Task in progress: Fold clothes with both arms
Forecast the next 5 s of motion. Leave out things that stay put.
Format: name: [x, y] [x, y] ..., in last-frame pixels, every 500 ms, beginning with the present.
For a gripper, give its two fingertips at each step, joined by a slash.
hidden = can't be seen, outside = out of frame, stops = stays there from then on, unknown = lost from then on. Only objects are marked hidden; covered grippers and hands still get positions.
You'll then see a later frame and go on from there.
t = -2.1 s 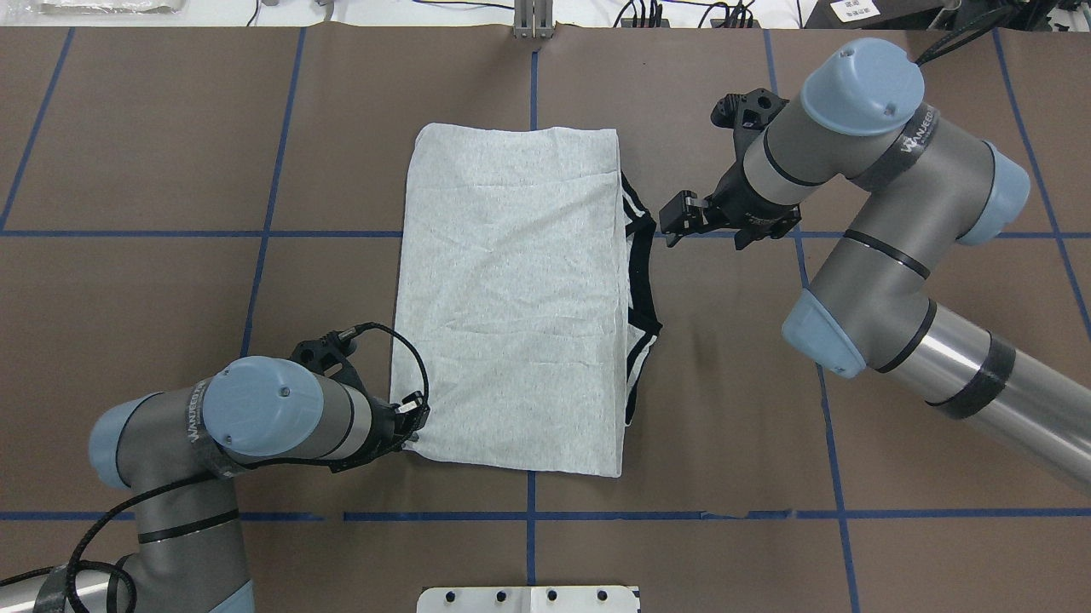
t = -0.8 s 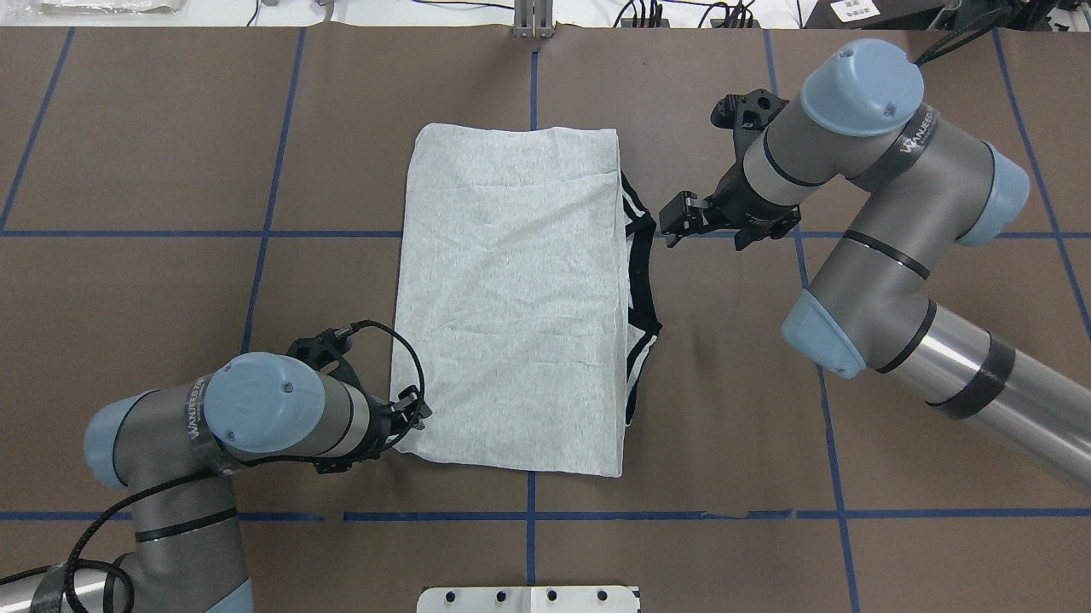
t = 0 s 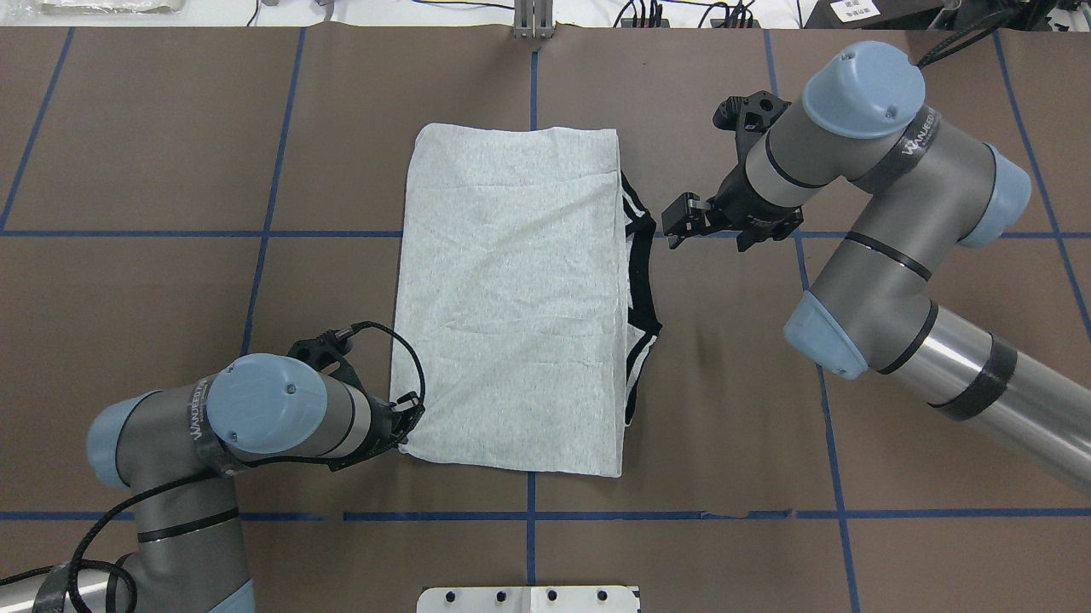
robot's right gripper: [674, 243]/[737, 245] [675, 247]/[738, 249] [651, 292]/[715, 306] [601, 360]/[663, 392] [588, 417]/[646, 453] [588, 433]/[647, 466] [575, 429]/[633, 461] [575, 430]/[631, 461] [585, 437]/[617, 455] [599, 439]/[601, 440] [593, 437]/[595, 438]

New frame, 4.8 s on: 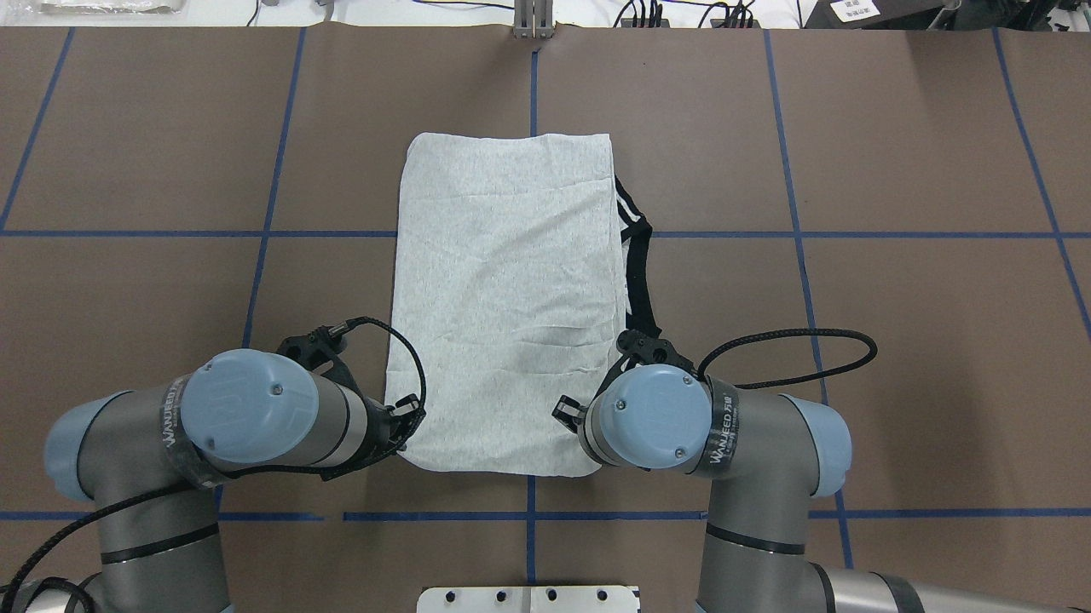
grey shirt with black trim: [513, 305] [509, 336] [496, 413] [497, 406] [497, 400] [500, 383] [504, 374] [506, 367] [501, 364] stops
robot's left gripper: [397, 444]/[400, 442] [403, 477]/[406, 475] [397, 571]/[401, 569] [390, 606]/[394, 604] [376, 516]/[380, 514] [359, 443]/[363, 440] [367, 413]/[371, 411] [370, 368]/[373, 366] [369, 330]/[371, 327] [369, 296]/[372, 294] [371, 292]/[374, 289]
robot's right gripper: [594, 437]/[596, 438] [603, 446]/[604, 447] [606, 513]/[608, 514] [611, 550]/[613, 551] [617, 487]/[619, 488] [594, 398]/[596, 399] [583, 339]/[585, 340] [566, 319]/[567, 320] [555, 300]/[557, 301] [561, 291]/[562, 292] [564, 285]/[567, 287]

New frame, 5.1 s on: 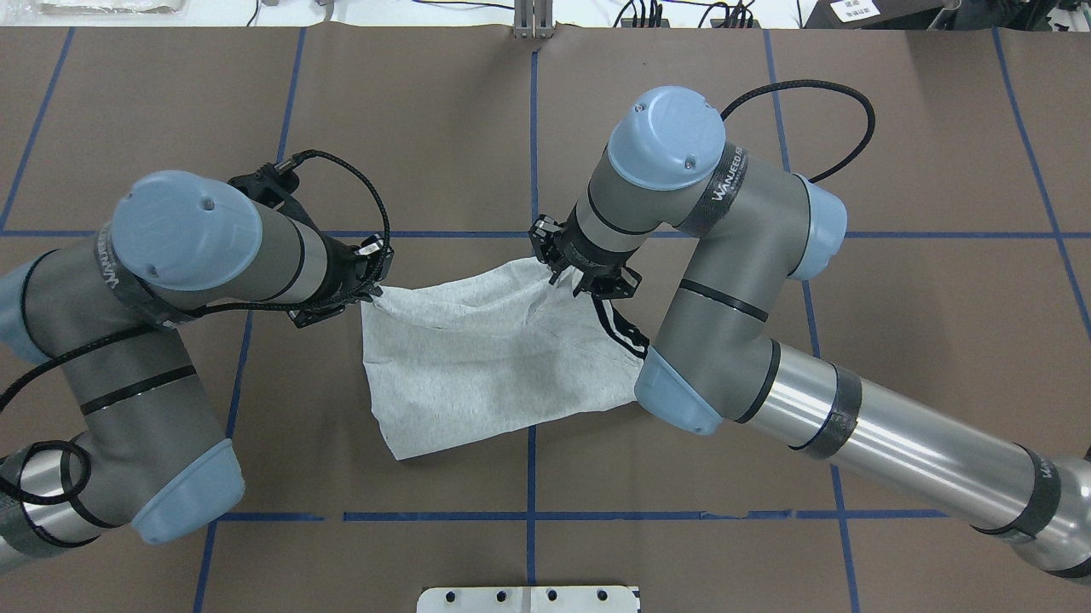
robot's left gripper: [371, 292]/[376, 288] [338, 285]/[386, 249] [280, 260]/[344, 226] [244, 250]/[312, 220] [232, 237]/[300, 207] [201, 218]/[272, 191] [174, 205]/[247, 180] [169, 204]/[242, 181] [62, 170]/[141, 164] outside outside
robot's right gripper: [560, 282]/[571, 288] [545, 252]/[599, 287] [519, 277]/[580, 310] [475, 313]/[541, 324] [466, 320]/[530, 321] [464, 314]/[525, 314] [456, 254]/[516, 249] [458, 209]/[520, 203] [562, 151]/[626, 146] [819, 132]/[884, 117] [1044, 179]/outside

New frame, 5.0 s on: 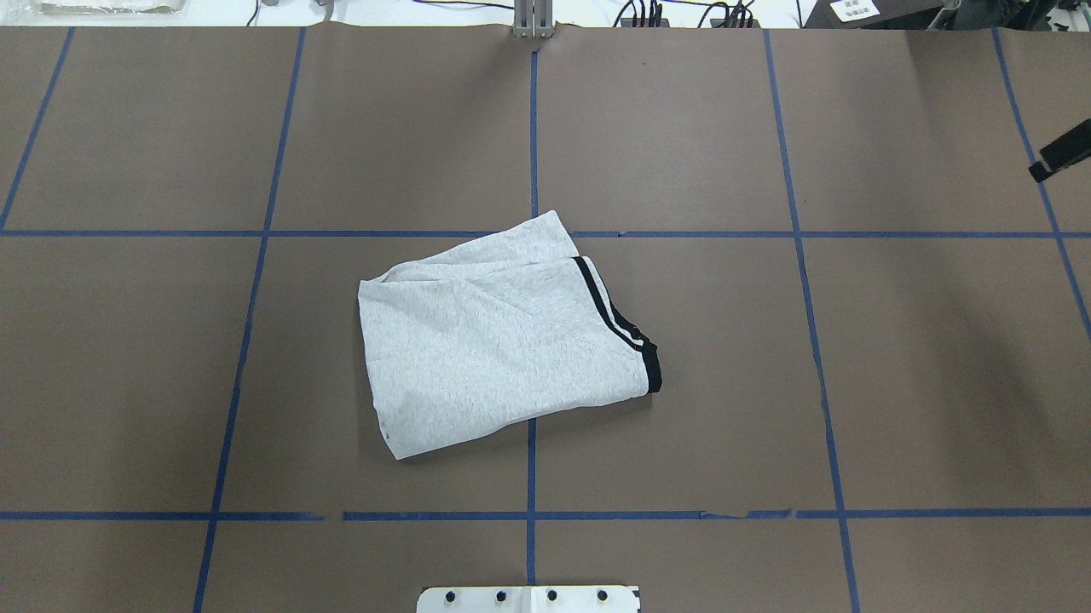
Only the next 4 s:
robot's right gripper: [1032, 174]/outside outside outside outside outside stops

